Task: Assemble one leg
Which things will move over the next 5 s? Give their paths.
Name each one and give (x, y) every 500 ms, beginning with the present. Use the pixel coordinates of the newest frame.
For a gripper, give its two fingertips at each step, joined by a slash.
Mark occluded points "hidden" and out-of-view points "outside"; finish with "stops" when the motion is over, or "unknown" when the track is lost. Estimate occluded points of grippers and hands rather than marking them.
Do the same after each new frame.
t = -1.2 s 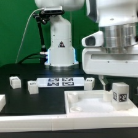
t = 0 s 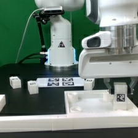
white table leg with tags: (121, 96) (120, 96) (120, 96) (120, 96) (121, 96) (121, 96) (121, 96) (121, 96) (118, 96) (114, 96) (112, 96)
white square tabletop: (98, 103) (98, 103) (98, 103) (98, 103) (98, 103) (98, 103) (98, 103) (98, 103) (96, 103) (93, 102) (91, 102)
gripper: (115, 94)/(127, 93) (114, 93)/(124, 94) (117, 92)/(122, 94) (117, 91)/(123, 96) (113, 90)/(131, 94) (110, 92)/(136, 93) (110, 95)/(137, 93) (116, 94)/(128, 94) (114, 94)/(126, 94) (108, 94)/(120, 95) (103, 93)/(120, 96)

